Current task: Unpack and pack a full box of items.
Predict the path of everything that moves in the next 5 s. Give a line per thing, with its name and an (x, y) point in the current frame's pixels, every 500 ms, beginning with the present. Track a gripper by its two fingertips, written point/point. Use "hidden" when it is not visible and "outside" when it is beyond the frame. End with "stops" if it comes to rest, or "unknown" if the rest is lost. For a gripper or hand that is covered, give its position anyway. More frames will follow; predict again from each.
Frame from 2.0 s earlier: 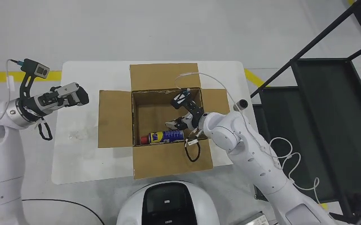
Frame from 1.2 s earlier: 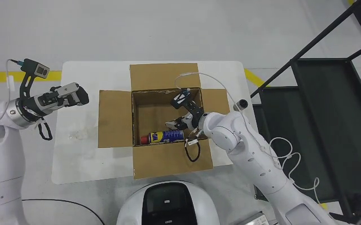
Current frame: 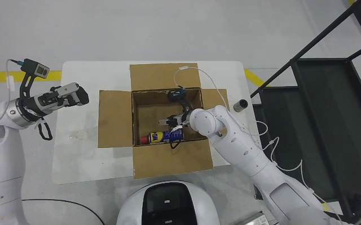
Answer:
robot's right gripper: (158, 123)/(183, 115) (154, 122)/(181, 116) (154, 126)/(181, 120) (158, 125)/(184, 120) (167, 124)/(176, 122) (163, 116)/(173, 114) (166, 115)/(175, 114) (160, 117)/(180, 115) (159, 120)/(185, 115) (168, 118)/(177, 116) (165, 115)/(175, 112)

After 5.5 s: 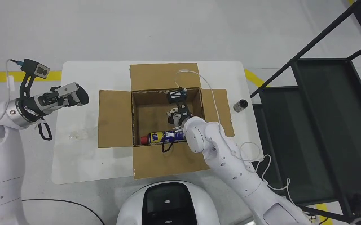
round metal flange: (174, 112) (183, 113) (191, 113) (216, 114) (229, 115) (240, 123) (240, 125) (237, 124) (239, 124) (239, 124) hidden
robot's right gripper: (166, 113)/(176, 111) (166, 113)/(176, 111) (170, 114)/(180, 111) (213, 114)/(224, 113) (215, 114)/(225, 113) (238, 122)/(248, 124) (235, 121)/(243, 123) (236, 119)/(245, 122) (232, 118)/(257, 127) (237, 110)/(265, 118) (195, 119)/(225, 109)

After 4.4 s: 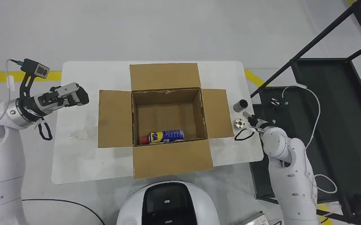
blue spray can with red cap: (162, 137) (162, 137) (162, 137) (162, 137) (162, 137) (162, 137) (162, 137) (162, 137) (162, 132) (162, 124) (162, 116)
robot's right gripper: (241, 112)/(268, 122) (202, 114)/(233, 108) (194, 121)/(223, 110) (175, 129)/(193, 99) (165, 129)/(176, 98) (167, 132)/(174, 100) (167, 139)/(168, 109) (167, 144)/(168, 116) (168, 143)/(171, 116) (167, 134)/(169, 120) (165, 124)/(168, 111)

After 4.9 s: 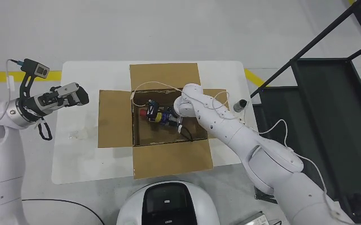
blue spray can with red cap: (162, 117) (162, 112) (177, 109) (188, 109) (197, 109) (244, 118) (245, 119) (252, 129) (252, 134) (250, 133) (249, 130)
robot's right gripper: (167, 126)/(169, 113) (169, 125)/(172, 110) (175, 124)/(179, 107) (188, 124)/(194, 108) (192, 123)/(198, 107) (232, 127)/(241, 115) (233, 128)/(242, 116) (246, 134)/(256, 125) (238, 141)/(248, 133) (240, 136)/(250, 129) (239, 134)/(250, 129)

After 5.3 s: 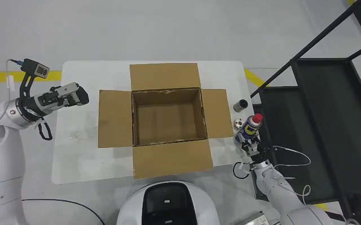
blue spray can with red cap: (249, 129) (248, 132) (248, 134) (247, 135) (247, 135) (248, 133) (248, 133) (249, 132) (253, 134) (251, 126) (238, 117)
robot's right gripper: (237, 133)/(248, 128) (236, 133)/(247, 129) (235, 138)/(248, 133) (230, 144)/(251, 135) (231, 135)/(252, 127) (233, 142)/(253, 134) (236, 140)/(256, 133) (234, 134)/(251, 128) (241, 136)/(252, 131) (246, 128)/(259, 120) (221, 120)/(234, 109)

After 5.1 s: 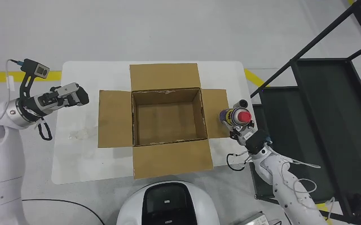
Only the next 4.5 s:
blue spray can with red cap: (235, 116) (231, 116) (196, 114) (194, 114) (180, 118) (173, 120) (171, 126) (170, 130) (170, 133) (170, 136)
robot's right gripper: (221, 120)/(234, 109) (217, 121)/(229, 109) (189, 123)/(199, 107) (187, 123)/(196, 107) (176, 131)/(180, 113) (177, 130)/(178, 115) (176, 138)/(176, 123) (163, 145)/(165, 112) (194, 131)/(211, 97) (210, 134)/(230, 103)

